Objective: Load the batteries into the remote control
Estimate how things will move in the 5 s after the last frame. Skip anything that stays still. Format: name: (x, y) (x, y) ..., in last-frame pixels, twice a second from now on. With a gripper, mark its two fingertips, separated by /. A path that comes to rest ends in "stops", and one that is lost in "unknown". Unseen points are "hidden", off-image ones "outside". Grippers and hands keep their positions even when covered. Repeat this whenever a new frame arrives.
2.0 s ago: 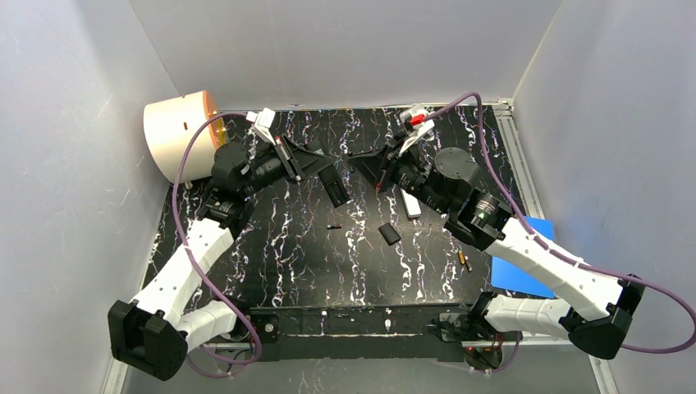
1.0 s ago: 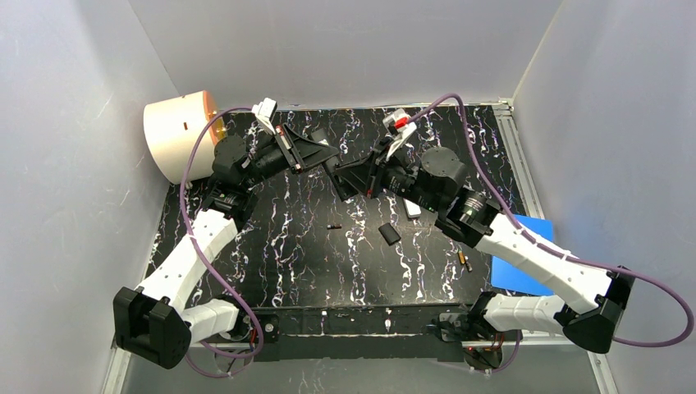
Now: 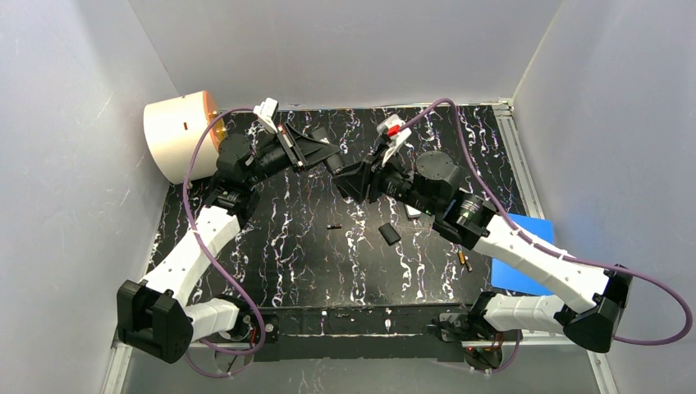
black remote control: (334, 163) (335, 159) (336, 152) (338, 150) (338, 149) (338, 147) (338, 147) (328, 158) (307, 169) (310, 178) (312, 184)
black and green battery: hidden (345, 181) (346, 173) hidden hidden hidden hidden (333, 184) (317, 189) (319, 201) (320, 206)
robot's left gripper: (338, 148)/(339, 147) (338, 144)/(338, 143) (339, 137)/(340, 136) (340, 135)/(341, 134) (341, 132)/(341, 130) (342, 132)/(342, 130) (342, 132)/(342, 130) (333, 143)/(334, 142) (307, 154)/(310, 154) (316, 163)/(318, 164) (318, 169)/(319, 170)
robot's right gripper: (333, 176)/(344, 167) (347, 150)/(369, 154) (343, 146)/(351, 162) (334, 154)/(338, 163) (335, 154)/(337, 159) (340, 152)/(344, 160) (343, 157)/(344, 160) (358, 150)/(372, 156) (348, 196)/(365, 195) (337, 212)/(352, 217) (336, 220)/(347, 229)

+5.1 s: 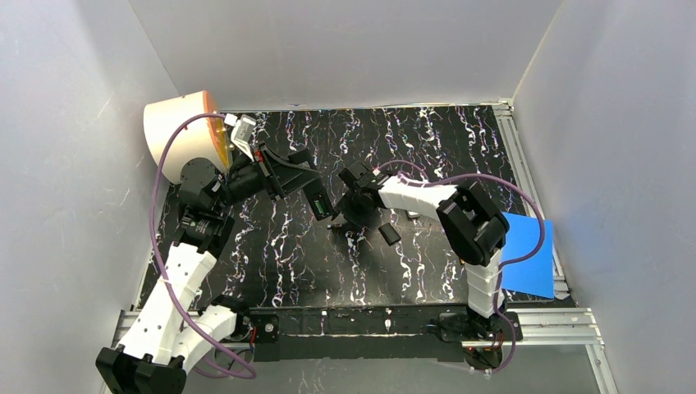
black remote control: (312, 185) (309, 185) (294, 185) (275, 185) (277, 186) (281, 183) (290, 184) (317, 198) (325, 193) stops
black and green battery: (320, 207) (315, 207) (299, 205) (281, 205) (283, 205) (287, 203) (295, 203) (322, 218) (333, 210) stops
robot's left gripper: (318, 169)/(319, 170) (317, 171)/(319, 173) (293, 167)/(297, 168) (278, 170)/(282, 171) (283, 170)/(286, 171) (285, 168)/(289, 169) (290, 166)/(294, 167) (322, 185)/(323, 185) (329, 179)/(330, 177) stops
robot's right gripper: (335, 219)/(346, 229) (332, 218)/(341, 227) (338, 224)/(342, 226) (347, 224)/(349, 225) (355, 232)/(361, 229) (361, 239)/(366, 237) (363, 237)/(363, 237) (360, 211)/(360, 211) (350, 202)/(350, 202) (347, 207)/(347, 207) (345, 209)/(345, 209)

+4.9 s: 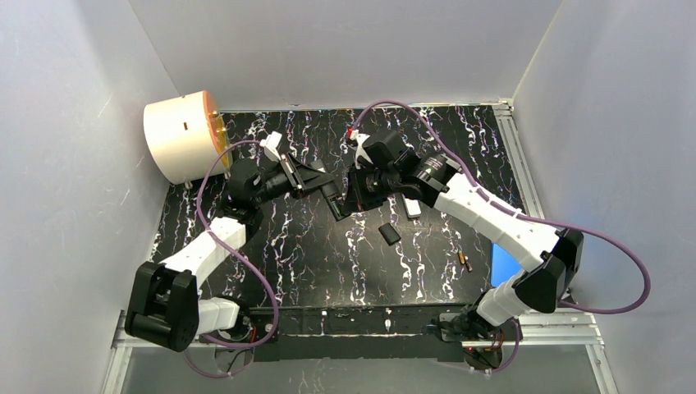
black remote control: (328, 190) (331, 190) (332, 190) (331, 186) (330, 170) (329, 164) stops
black and green battery: (337, 208) (339, 208) (340, 208) (339, 204) (340, 187) (340, 179) stops
black battery: hidden hidden hidden (344, 202) (344, 185) (344, 177) stops
robot's left gripper: (333, 178)/(334, 176) (335, 178)/(335, 177) (335, 178)/(336, 177) (336, 178)/(336, 176) (333, 164)/(334, 161) (332, 149)/(331, 147) stops
robot's right gripper: (345, 209)/(345, 209) (343, 210)/(344, 210) (345, 210)/(349, 209) (337, 205)/(353, 203) (340, 176)/(360, 182) (343, 165)/(355, 175) (344, 171)/(349, 177) (343, 171)/(352, 182) (343, 165)/(349, 175) (346, 166)/(349, 174) (344, 166)/(345, 170)

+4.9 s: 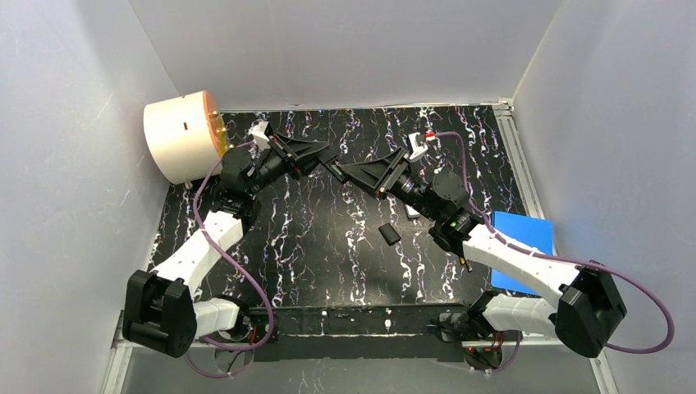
black remote control: (329, 161) (329, 162) (329, 162) (325, 165) (313, 179) (311, 184) (312, 186) (312, 187) (319, 190) (319, 183) (317, 180)
black and green battery: (339, 174) (340, 177) (340, 180) (336, 184) (325, 197) (323, 201) (323, 202) (323, 203) (327, 207) (326, 201) hidden
black battery: (341, 172) (342, 175) (343, 177) (340, 182) (328, 195) (326, 199) (326, 200) (326, 201) (330, 204) (331, 199) hidden
black battery cover: (389, 234) (389, 234) (389, 234) (389, 234) (389, 234) (389, 234) (389, 234) (389, 234) (370, 186) (342, 180) (328, 190)
robot's left gripper: (330, 146)/(329, 143) (330, 146)/(330, 143) (330, 145)/(329, 142) (324, 148)/(324, 146) (312, 167)/(313, 165) (311, 173)/(312, 170) (311, 174)/(313, 172) (312, 175)/(313, 172) (321, 179)/(322, 177) (320, 170)/(322, 168) (319, 165)/(320, 163)
robot's right gripper: (344, 165)/(345, 170) (343, 165)/(343, 169) (341, 166)/(341, 169) (363, 155)/(372, 165) (386, 214)/(410, 212) (387, 245)/(408, 233) (385, 244)/(399, 235) (386, 241)/(397, 235) (369, 197)/(381, 192) (339, 194)/(350, 187) (332, 205)/(343, 199)

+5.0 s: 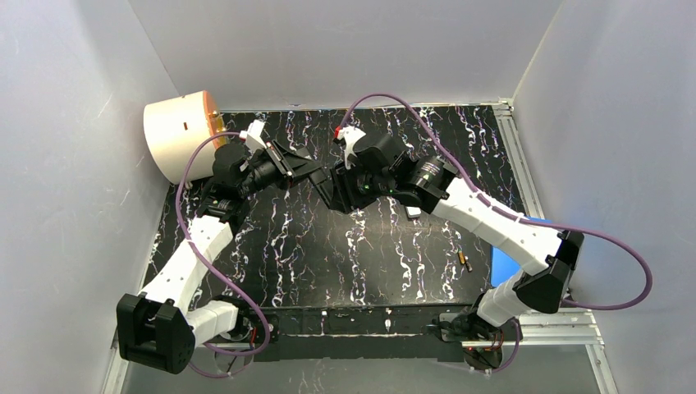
black battery cover: (327, 190) hidden hidden hidden hidden hidden hidden hidden hidden (353, 222) (382, 238)
robot's left gripper: (319, 165)/(320, 163) (319, 166)/(321, 164) (319, 166)/(321, 164) (322, 168)/(323, 166) (321, 171)/(323, 168) (322, 171)/(323, 169) (325, 173)/(326, 170) stops
robot's right gripper: (332, 205)/(343, 198) (328, 207)/(340, 200) (327, 208)/(339, 200) (328, 208)/(339, 200) (327, 211)/(339, 204) (325, 213)/(338, 206) (324, 216)/(338, 208) (319, 223)/(338, 212) (313, 213)/(339, 202) (324, 192)/(347, 192) (335, 183)/(359, 185)

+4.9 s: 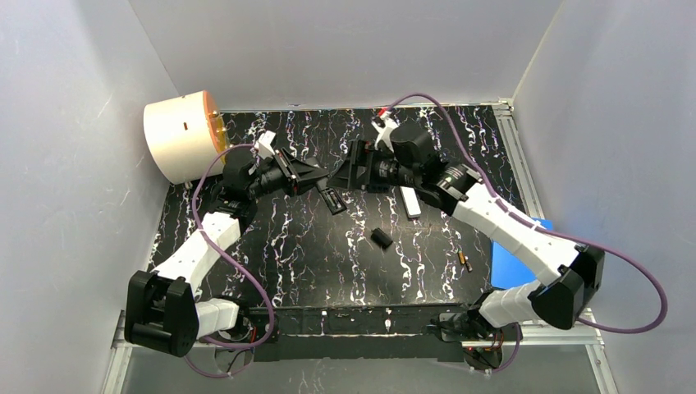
black remote control: (324, 186) (315, 210) (313, 216) (312, 215) (311, 216) (308, 216) (291, 210) (273, 204) stops
black and green battery: (332, 202) (323, 226) (321, 231) (320, 230) (319, 231) (316, 231) (300, 225) (284, 219) stops
black battery: (336, 200) (327, 224) (325, 229) (323, 228) (323, 229) (320, 229) (303, 222) (286, 216) stops
black battery cover: (382, 238) (383, 237) (383, 236) (383, 234) (383, 234) (381, 234) (370, 232) (359, 231) hidden hidden hidden
robot's left gripper: (327, 175)/(328, 172) (317, 202)/(319, 199) (314, 203)/(316, 201) (314, 203)/(316, 200) (313, 204)/(315, 202) (312, 204)/(314, 202) (310, 204)/(312, 202) (271, 185)/(274, 183) (258, 192)/(261, 190) (261, 193)/(264, 190) (266, 191)/(269, 189)
robot's right gripper: (329, 182)/(352, 184) (376, 224)/(399, 222) (392, 237)/(402, 235) (392, 240)/(397, 240) (389, 229)/(400, 229) (391, 234)/(395, 234) (396, 222)/(396, 222) (401, 188)/(401, 188) (393, 198)/(393, 198) (389, 207)/(389, 206) (382, 233)/(386, 224)

